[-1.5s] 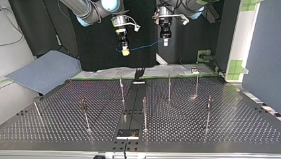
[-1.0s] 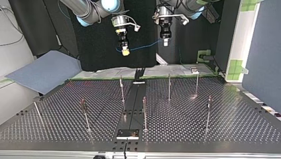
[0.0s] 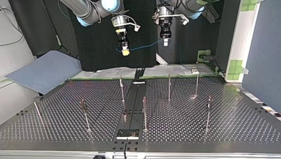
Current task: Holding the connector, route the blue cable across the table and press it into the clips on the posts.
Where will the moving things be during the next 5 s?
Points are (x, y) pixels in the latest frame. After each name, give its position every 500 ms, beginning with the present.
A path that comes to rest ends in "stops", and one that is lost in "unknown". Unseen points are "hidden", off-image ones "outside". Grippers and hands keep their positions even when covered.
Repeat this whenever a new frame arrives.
blue cable with connector: (155, 43) (155, 43) (155, 43) (155, 43) (155, 43) (156, 42) (158, 40) (159, 42) (162, 50) (167, 57) (174, 61)
robot's left gripper: (166, 45) (166, 45) (166, 45) (166, 45) (166, 44) (166, 44) (166, 44) (173, 42) (178, 51) (186, 59) (194, 62)
robot's right gripper: (126, 53) (126, 53) (126, 53) (126, 53) (126, 53) (128, 52) (130, 47) (131, 48) (136, 58) (141, 66) (147, 70)

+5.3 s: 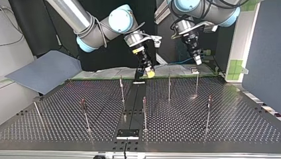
blue cable with connector: (178, 63) (185, 70) (192, 76) (197, 83) (200, 88) (203, 93) (205, 97) (204, 100) (202, 103) stops
robot's left gripper: (199, 64) (207, 74) (216, 81) (218, 90) (222, 95) (229, 100) (232, 106) (231, 109) (227, 114) (229, 110) (228, 107)
robot's right gripper: (151, 73) (155, 79) (162, 81) (164, 88) (169, 93) (177, 98) (179, 110) (179, 111) (174, 110) (169, 112) (167, 111)

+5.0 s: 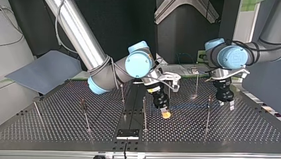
blue cable with connector: (201, 104) (200, 101) (200, 100) (200, 100) (200, 100) (200, 100) (200, 100) (200, 100) (199, 95) (197, 89) (195, 83)
robot's left gripper: (228, 107) (224, 97) (220, 86) (214, 86) (203, 89) (197, 100) (194, 107) (192, 108) (195, 105) (194, 96) (189, 82)
robot's right gripper: (167, 111) (166, 111) (166, 110) (166, 110) (165, 111) (165, 111) (165, 110) (165, 110) (165, 110) (164, 106) (162, 96)

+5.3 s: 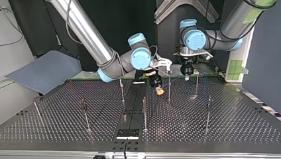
blue cable with connector: (192, 79) (189, 80) (188, 80) (187, 84) (186, 84) (185, 84) (184, 84) (183, 82) (183, 80) (182, 78) (181, 77)
robot's left gripper: (187, 80) (183, 79) (180, 80) (180, 86) (181, 89) (182, 90) (181, 88) (183, 84) (180, 78) (174, 73) (162, 71)
robot's right gripper: (160, 89) (155, 81) (152, 80) (152, 83) (149, 85) (145, 85) (141, 89) (142, 88) (142, 87) (141, 88) (139, 88)

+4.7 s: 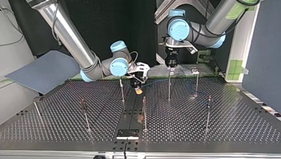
blue cable with connector: (182, 77) (181, 78) (181, 78) (181, 78) (180, 78) (179, 79) (179, 80) (177, 83) (176, 86) (176, 89) (175, 89)
robot's left gripper: (171, 72) (156, 72) (155, 78) (154, 83) (155, 83) (154, 86) (157, 87) (158, 89) (160, 95) (162, 106) (158, 104)
robot's right gripper: (140, 89) (137, 88) (136, 88) (136, 88) (135, 88) (135, 89) (131, 94) (125, 97) (122, 101) stops

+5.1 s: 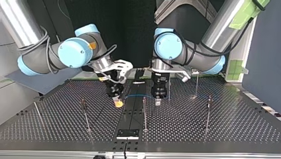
blue cable with connector: (175, 89) (175, 92) (175, 91) (174, 92) (173, 95) (170, 95) (169, 94) (167, 92) (166, 91) stops
robot's left gripper: (158, 105) (160, 111) (162, 107) (162, 110) (160, 116) (162, 118) (161, 112) (158, 102) (149, 95) (130, 93) (126, 100)
robot's right gripper: (121, 100) (119, 101) (121, 101) (118, 103) (113, 105) (105, 109) (102, 110) (102, 110) (100, 110) stops

